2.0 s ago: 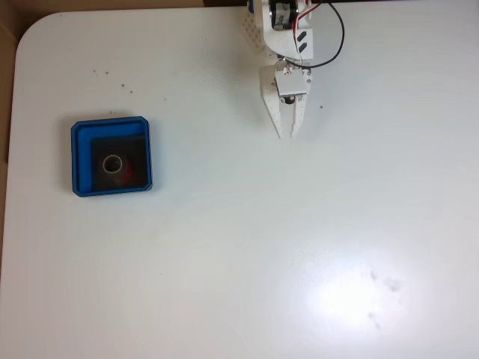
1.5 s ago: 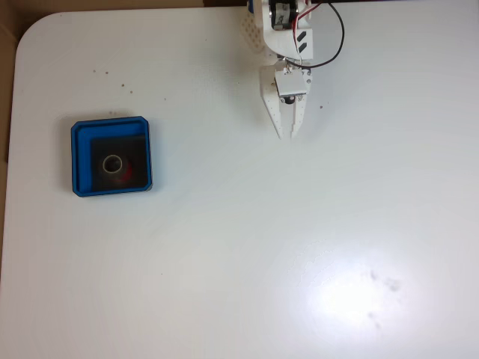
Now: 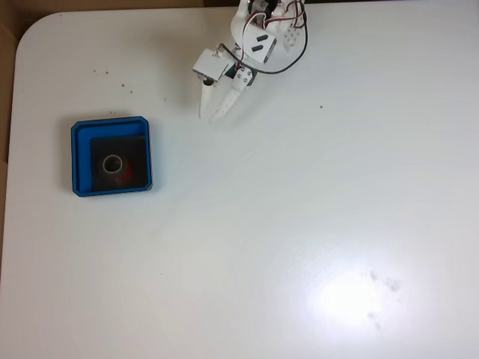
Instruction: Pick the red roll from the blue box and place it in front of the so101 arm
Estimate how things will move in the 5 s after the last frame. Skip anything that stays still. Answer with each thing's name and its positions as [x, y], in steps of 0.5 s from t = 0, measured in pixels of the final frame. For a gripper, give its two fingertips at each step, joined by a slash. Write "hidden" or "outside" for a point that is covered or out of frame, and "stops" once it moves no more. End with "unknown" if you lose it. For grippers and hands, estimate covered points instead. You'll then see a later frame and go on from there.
gripper: [202, 118]/[202, 118] [182, 105]/[182, 105] [174, 108]/[174, 108] [149, 130]/[149, 130] [121, 149]/[121, 149] [111, 151]/[111, 151] [101, 161]/[101, 161] [102, 157]/[101, 165] [105, 156]/[104, 168] [112, 156]/[111, 168] [112, 156]/[112, 167]

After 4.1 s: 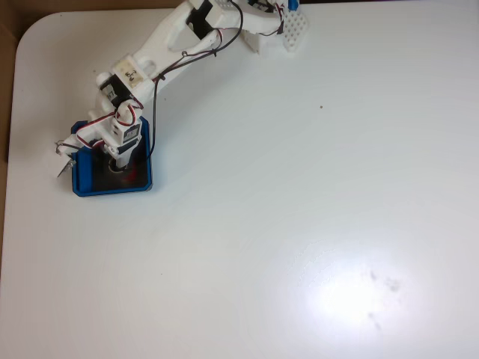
red tape roll: [120, 165] [121, 164] [122, 162] [118, 161] [106, 158] [102, 148] [164, 145] [227, 141] [281, 137] [298, 129] [305, 128]
gripper: [107, 156]/[106, 168] [112, 156]/[112, 168] [112, 156]/[112, 163] [112, 156]/[112, 156] [95, 153]/[95, 154] [77, 138]/[77, 138] [150, 146]/[150, 146] [236, 145]/[236, 145] [273, 146]/[273, 146] [284, 141]/[284, 141] [294, 139]/[294, 139]

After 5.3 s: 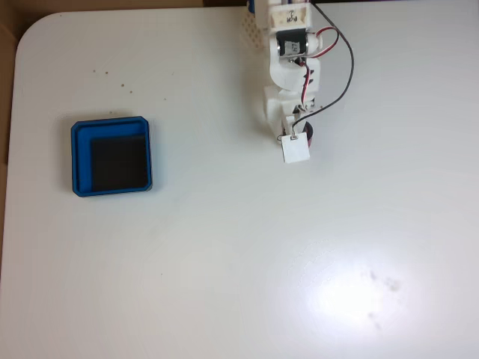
gripper: [286, 147]/[286, 147] [280, 149]/[280, 149] [280, 149]/[280, 149] [279, 147]/[280, 147] [279, 148]/[282, 149] [281, 152]/[285, 153] [258, 135]/[262, 136] [266, 133]/[270, 133] [282, 136]/[286, 136] stops

